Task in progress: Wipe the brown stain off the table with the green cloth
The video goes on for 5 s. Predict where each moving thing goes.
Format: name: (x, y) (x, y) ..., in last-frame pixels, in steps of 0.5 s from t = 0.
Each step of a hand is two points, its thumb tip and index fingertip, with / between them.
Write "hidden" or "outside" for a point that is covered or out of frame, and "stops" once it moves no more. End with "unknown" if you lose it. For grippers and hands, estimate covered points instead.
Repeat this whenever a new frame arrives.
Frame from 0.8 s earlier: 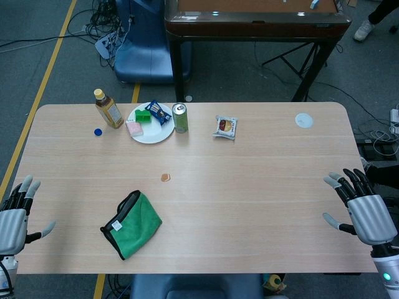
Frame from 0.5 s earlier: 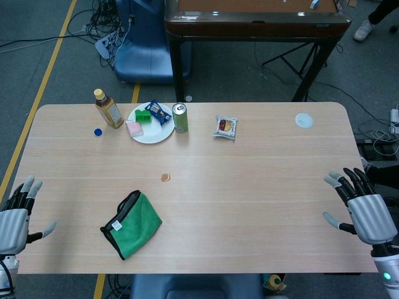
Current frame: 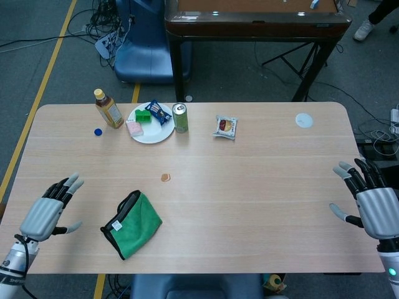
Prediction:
green cloth: (132, 224) (132, 224) (132, 224) (132, 225) (135, 225) (142, 212) (153, 193) (160, 190) (159, 182) (163, 181) (173, 193)
left robot hand: (82, 222)/(84, 181) (109, 226)/(127, 195) (122, 230)/(148, 203) (125, 231)/(147, 209) (127, 227)/(143, 211) (132, 212)/(143, 199) (145, 193)/(153, 180) (158, 185)/(163, 173) (157, 173)/(160, 161) (162, 177)/(166, 162) (174, 194)/(181, 179)
right robot hand: (330, 204)/(334, 169) (332, 206)/(335, 170) (334, 207)/(338, 171) (336, 208)/(340, 172) (338, 208)/(342, 172) (339, 208)/(343, 172) (340, 208)/(345, 172) (344, 209)/(350, 173) (348, 211)/(354, 174) stops

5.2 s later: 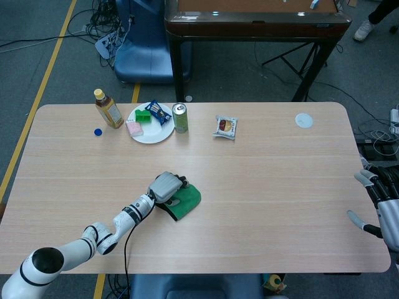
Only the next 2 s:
green cloth: (178, 199) (165, 205) (148, 205) stops
left robot hand: (179, 201)/(186, 186) (160, 208)/(170, 194) (136, 212)/(146, 197) (130, 214)/(145, 187) (117, 205)/(126, 169)
right robot hand: (348, 211)/(355, 175) (344, 210)/(349, 174) (339, 209)/(344, 174) stops

